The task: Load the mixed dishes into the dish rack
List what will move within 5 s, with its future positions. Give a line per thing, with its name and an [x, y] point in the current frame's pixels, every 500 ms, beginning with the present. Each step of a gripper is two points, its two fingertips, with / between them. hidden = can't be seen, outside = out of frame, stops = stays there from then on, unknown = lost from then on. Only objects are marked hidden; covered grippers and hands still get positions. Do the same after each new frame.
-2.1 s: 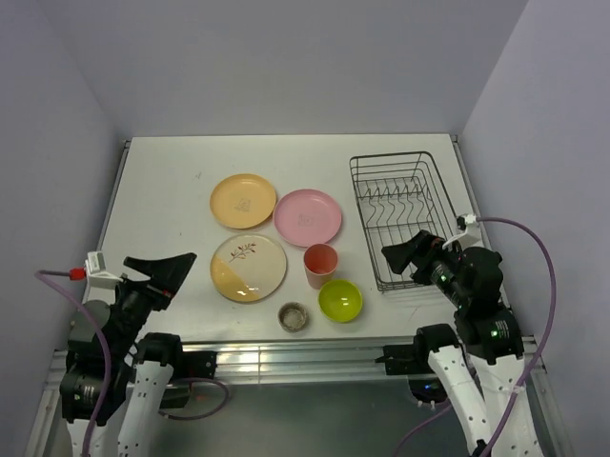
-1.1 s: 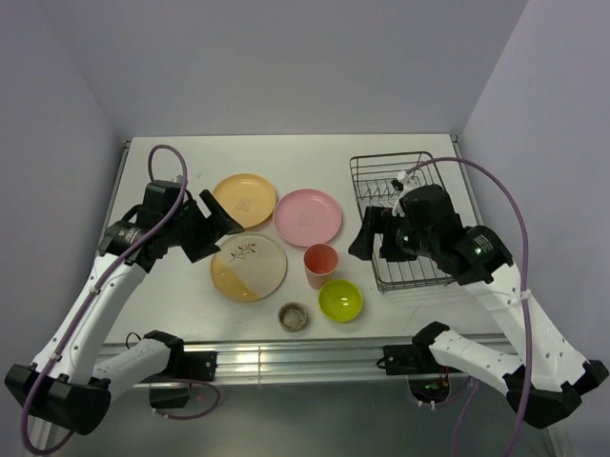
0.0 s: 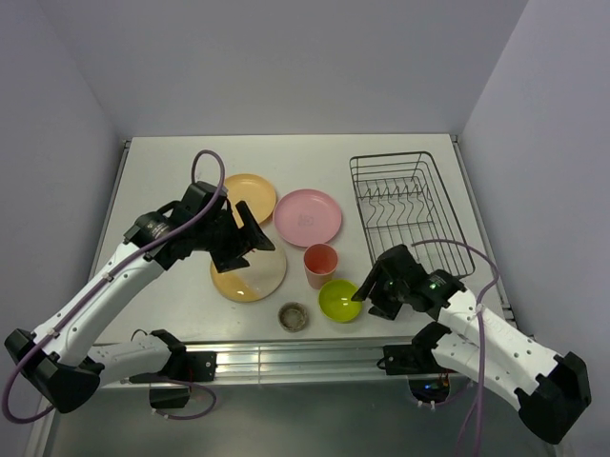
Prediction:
lime green bowl: [340, 300] [338, 302] [329, 294] [316, 280] [314, 283] [313, 283] [311, 280] [309, 276] [302, 256] [297, 239] [296, 234]
robot's left gripper: [249, 262]/[273, 246] [248, 262]/[272, 246] [264, 259]/[289, 246] [288, 267]/[314, 262] [292, 281]/[312, 279] [293, 285]/[316, 283] [298, 285]/[316, 283] [297, 284]/[314, 281] [284, 257]/[294, 251] [295, 249]/[298, 241] [295, 247]/[296, 239]
robot's right gripper: [353, 298]/[369, 311] [353, 315]/[354, 316] [347, 306]/[347, 306] [332, 285]/[332, 285] [329, 283]/[329, 283] [327, 282]/[327, 282] [325, 279]/[325, 279] [309, 277]/[328, 275] [314, 262]/[328, 262] [308, 247]/[310, 256] [310, 236]/[308, 248]

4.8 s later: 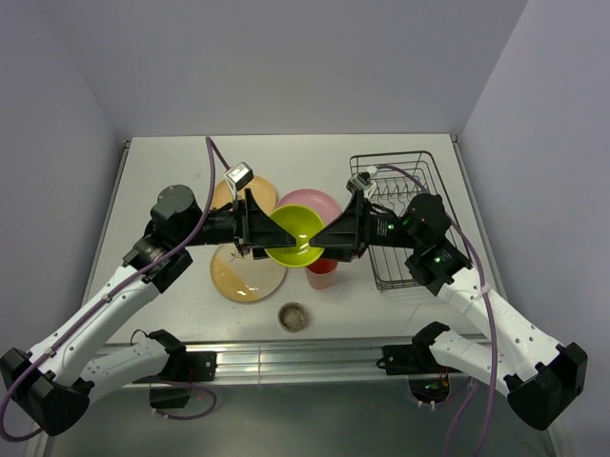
lime green bowl: [295, 235] [296, 231] [296, 231] [295, 232] [296, 234] [298, 233] [304, 234] [313, 234] [304, 233] [308, 231] [300, 236]
robot's left gripper: [295, 248]/[296, 240] [295, 244]/[296, 236] [295, 243]/[297, 234] [294, 245]/[297, 237] [293, 247]/[297, 238] [293, 247]/[298, 235] [290, 249]/[296, 238] [290, 248]/[296, 238] [291, 242]/[298, 233] [278, 240]/[294, 230] [289, 248]/[292, 247]
robot's right gripper: [310, 239]/[308, 250] [307, 231]/[305, 243] [300, 231]/[298, 243] [298, 234]/[298, 245] [297, 237]/[299, 246] [298, 236]/[298, 244] [298, 239]/[301, 245] [302, 244]/[305, 247] [294, 244]/[299, 246] [306, 238]/[313, 239] [304, 238]/[313, 238]

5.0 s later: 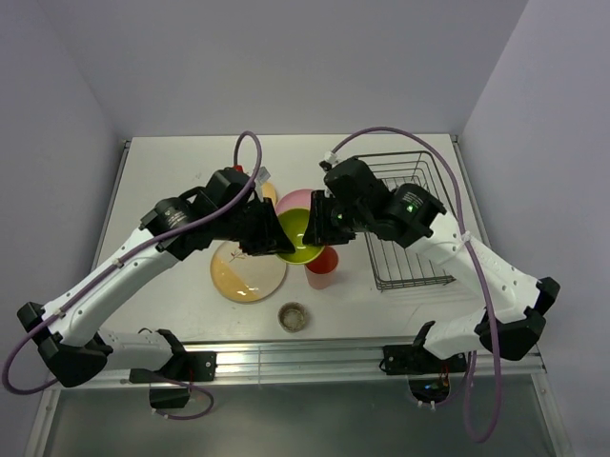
lime green bowl: [299, 236] [292, 236] [289, 229] [286, 225] [285, 225] [285, 227] [288, 226] [292, 226] [311, 229] [351, 232] [399, 229]
robot's left gripper: [288, 248]/[292, 247] [283, 249]/[287, 248] [293, 243]/[295, 241] [294, 241]/[296, 238] [292, 241]/[294, 239] [291, 242]/[293, 240] [292, 241]/[294, 239] [288, 249]/[302, 234] [278, 246]/[293, 232] [245, 229]/[263, 215] [249, 247]/[275, 233]
robot's right gripper: [305, 239]/[313, 239] [310, 238]/[339, 234] [299, 239]/[317, 241] [294, 234]/[308, 237] [292, 233]/[307, 236] [285, 232]/[303, 234] [287, 231]/[303, 233] [291, 230]/[308, 231] [304, 237]/[323, 236] [361, 230]/[388, 230] [410, 222]/[436, 220]

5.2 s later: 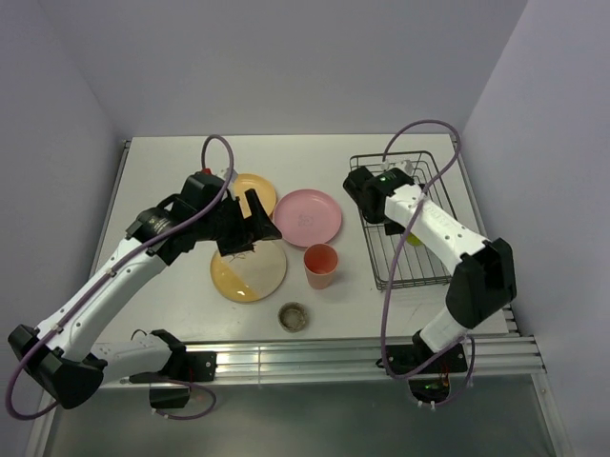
lime green bowl: [416, 228] [426, 238] [422, 240] [414, 246] [408, 250] stops
salmon pink tumbler: [320, 266] [320, 266] [320, 266] [320, 266] [320, 266] [319, 265] [312, 258] [302, 232] [298, 196] [302, 177] [303, 173]
robot's left gripper: [253, 246]/[280, 234] [256, 246]/[284, 240] [249, 239]/[278, 236] [250, 251]/[277, 249] [267, 255]/[293, 255] [284, 255]/[309, 258] [300, 266]/[301, 266] [273, 218]/[273, 218] [279, 198]/[279, 197] [285, 187]/[286, 187] [289, 181]/[289, 181]
robot's right gripper: [412, 229]/[436, 225] [427, 246]/[445, 239] [415, 244]/[433, 237] [390, 251]/[417, 243] [379, 235]/[412, 235] [382, 231]/[417, 234] [380, 216]/[416, 223] [330, 194]/[359, 207] [315, 177]/[329, 195] [310, 162]/[316, 183] [304, 174]/[305, 195]

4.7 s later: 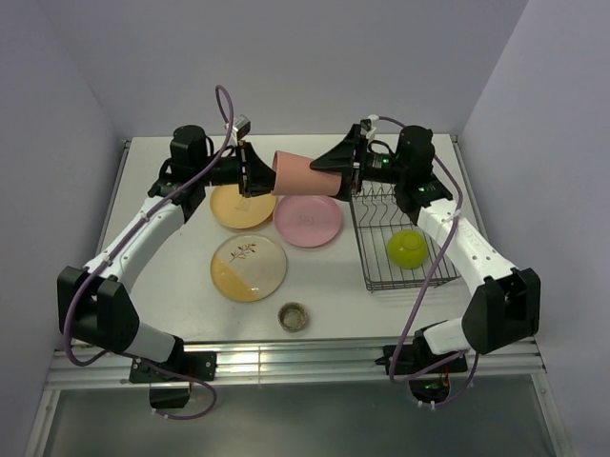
salmon pink tumbler: [306, 175] [301, 170] [298, 173] [298, 175] [303, 181] [340, 183] [370, 218] [384, 243] [383, 259] stops
robot's left gripper: [289, 185]/[289, 184] [289, 183]/[289, 182] [287, 185]/[287, 185] [288, 187]/[288, 187] [288, 202]/[282, 180] [238, 199]/[257, 179] [246, 256]/[272, 249] [249, 274]/[274, 271] [249, 285]/[274, 284] [260, 295]/[284, 297] [264, 304]/[287, 308]
robot's right gripper: [310, 166]/[311, 188] [305, 170]/[305, 191] [305, 167]/[304, 188] [304, 167]/[305, 187] [304, 173]/[306, 189] [343, 173]/[361, 188] [380, 212]/[406, 221] [374, 249]/[401, 253] [371, 258]/[398, 262] stops

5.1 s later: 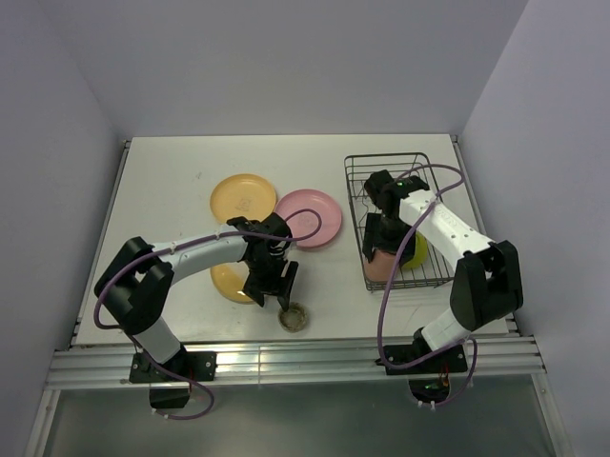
small speckled cup: [293, 317] [290, 317] [288, 318] [285, 318] [292, 271] [299, 217] [304, 168] [296, 166] [291, 166] stops
robot's left gripper: [264, 304]/[287, 308] [264, 304]/[286, 308] [263, 308]/[285, 313] [272, 320]/[275, 321] [282, 285]/[283, 285] [291, 204]/[291, 204] [306, 177]/[306, 176] [301, 172]/[301, 172] [302, 178]/[302, 178] stops
robot's right gripper: [373, 262]/[400, 265] [381, 260]/[409, 264] [375, 262]/[403, 264] [371, 257]/[401, 260] [374, 246]/[405, 250] [344, 189]/[372, 198] [310, 178]/[327, 191] [326, 158]/[334, 172] [304, 148]/[309, 160] [290, 166]/[297, 164] [289, 175]/[299, 166]

